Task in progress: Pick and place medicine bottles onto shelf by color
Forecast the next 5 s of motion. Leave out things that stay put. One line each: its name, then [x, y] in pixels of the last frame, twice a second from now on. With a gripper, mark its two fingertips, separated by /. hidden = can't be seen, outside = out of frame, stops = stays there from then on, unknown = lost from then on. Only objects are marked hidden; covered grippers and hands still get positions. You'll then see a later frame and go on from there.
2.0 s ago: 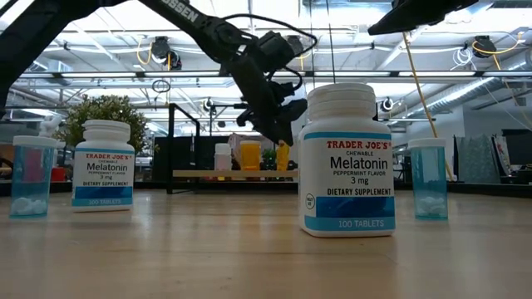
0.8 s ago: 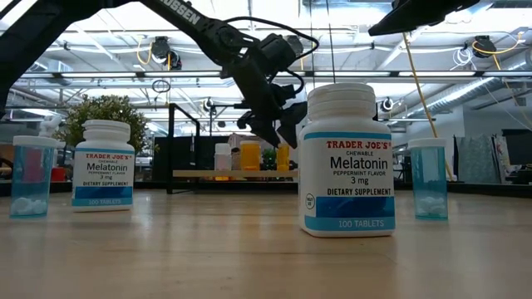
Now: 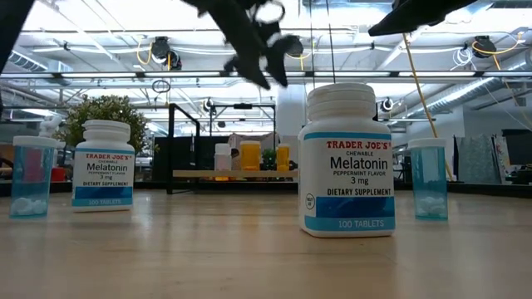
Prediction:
robot's left gripper: [270, 89]/[286, 86] [241, 41]/[254, 38] [178, 45]/[186, 38] [167, 38]/[168, 27] [167, 39]/[168, 29] [167, 38]/[168, 29] [167, 38]/[168, 29] [167, 38]/[168, 29] [167, 38]/[168, 29] [168, 37]/[169, 27] [171, 33]/[172, 23]
robot's right gripper: [375, 30]/[370, 34] [380, 25]/[373, 34] [409, 50]/[395, 63] [430, 83]/[408, 97] [438, 74]/[414, 92] [407, 51]/[385, 72] [451, 75]/[405, 101] [451, 118]/[408, 135] [451, 146]/[407, 155] [447, 150]/[411, 157] [441, 151]/[415, 156]

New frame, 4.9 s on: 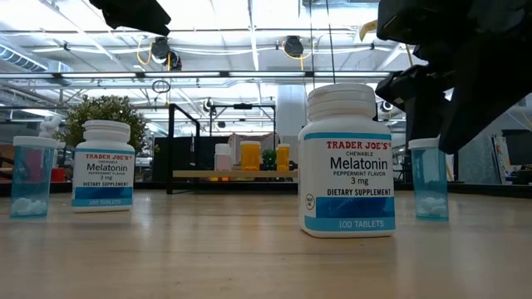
blue pill bottle with white cap: [430, 179] [431, 179] [431, 179] [430, 179] [424, 178] [417, 176] [415, 177] [414, 177] [410, 161] [408, 129] [375, 84]
robot's left gripper: [171, 33]/[172, 23] [171, 33]/[172, 22] [171, 33]/[172, 23] [171, 33]/[172, 22] [171, 33]/[172, 22] [172, 31]/[173, 20] [202, 16]/outside [260, 54]/[260, 15] [277, 70]/[287, 30] stops
robot's right gripper: [442, 151]/[414, 156] [439, 152]/[415, 155] [439, 152]/[415, 155] [438, 152]/[414, 155] [428, 153]/[408, 155] [425, 150]/[405, 153] [420, 151]/[402, 154] [421, 151]/[402, 154] [418, 136]/[400, 140] [416, 116]/[399, 122] [376, 58]/[364, 66]

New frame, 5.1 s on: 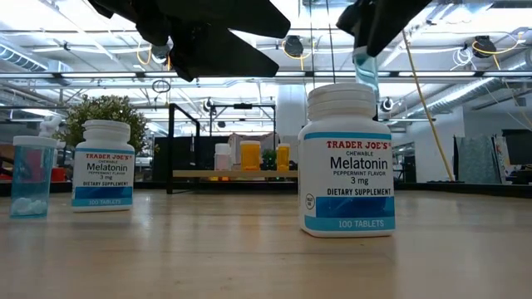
blue pill bottle with white cap: [367, 75] [347, 78] [331, 83] [328, 95] [330, 113] [331, 129] [327, 132] [329, 141] [330, 147] hidden hidden
robot's left gripper: [275, 68]/[283, 30] [275, 69]/[283, 31] [279, 75]/[290, 42] [281, 82]/[294, 54] [281, 83]/[294, 55] [279, 87]/[292, 60] stops
robot's right gripper: [370, 57]/[360, 65] [344, 55]/[338, 60] [331, 73]/[329, 74] [324, 80]/[325, 81] [323, 112]/[323, 112] [328, 130]/[329, 131] [323, 132]/[322, 133] [324, 144]/[323, 144] [326, 149]/[324, 149] [327, 152]/[326, 152] [328, 153]/[326, 152]

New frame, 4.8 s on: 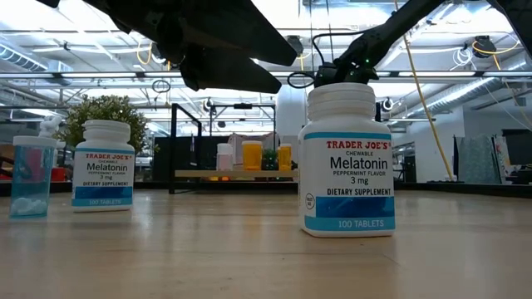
robot's left gripper: [278, 85]/[290, 58] [278, 86]/[290, 58] [278, 85]/[289, 57] [278, 85]/[290, 56] [239, 52]/[239, 11] [147, 29]/outside [54, 41]/outside [7, 74]/outside [17, 150]/outside [57, 165]/[30, 165] [55, 165]/[28, 164]
robot's right gripper: [329, 153]/[327, 152] [327, 152]/[326, 152] [325, 148]/[324, 147] [323, 117]/[322, 116] [330, 47]/[327, 52] [366, 44]/[357, 50] [380, 51]/[369, 57] [385, 46]/[373, 53] [387, 52]/[374, 58] [382, 49]/[369, 55] [382, 49]/[369, 55]

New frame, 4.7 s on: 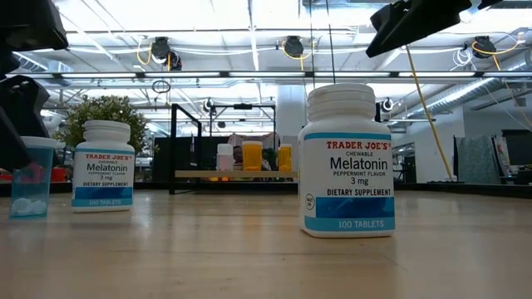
blue pill bottle with white cap: [32, 177] [27, 175] [23, 172] [18, 170] [23, 119] [61, 91] [116, 71] [170, 49] [209, 71] [233, 67] [253, 54]
robot's left gripper: [56, 165]/[27, 165] [52, 165]/[32, 164] [43, 166]/[26, 164] [30, 163]/[12, 160] [38, 116]/[15, 106] [74, 92]/[56, 79] [125, 72]/[113, 59] [176, 50]/[169, 38] [212, 69]/[210, 62] [240, 62]/[241, 55] [255, 50]/[258, 42]
robot's right gripper: [382, 49]/[369, 55] [382, 49]/[369, 55] [382, 49]/[369, 55] [381, 48]/[368, 54] [379, 45]/[366, 51] [373, 38]/[361, 45] [344, 9]/[335, 18] [329, 15]/[324, 25] [303, 17]/[298, 29] [271, 43]/[265, 58] [268, 46]/[264, 62]

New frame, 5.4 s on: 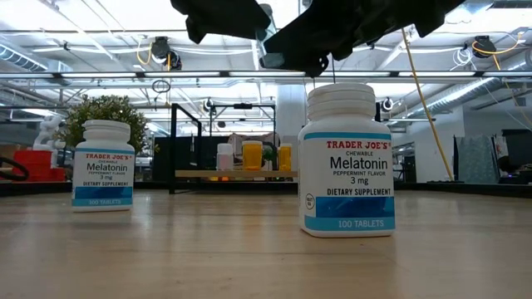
blue pill bottle with white cap: [267, 37] [268, 36] [268, 34] [266, 32] [265, 28] [264, 24] [265, 23] [264, 31] [241, 113] [217, 192] [216, 192]
robot's left gripper: [265, 36]/[268, 26] [265, 33]/[268, 23] [257, 41]/[265, 21] [259, 43]/[268, 28] [262, 32]/[268, 16] [274, 27]/[279, 14] [274, 26]/[279, 15] [272, 36]/[277, 28] [270, 43]/[275, 36] [252, 60]/[257, 54] [216, 64]/[221, 57]
robot's right gripper: [266, 50]/[263, 65] [266, 55]/[263, 62] [266, 57]/[263, 64] [263, 49]/[261, 57] [260, 40]/[257, 48] [260, 35]/[257, 44] [260, 33]/[257, 42] [264, 43]/[260, 56] [269, 52]/[264, 65] [282, 93]/[279, 102] [232, 163]/[238, 163]

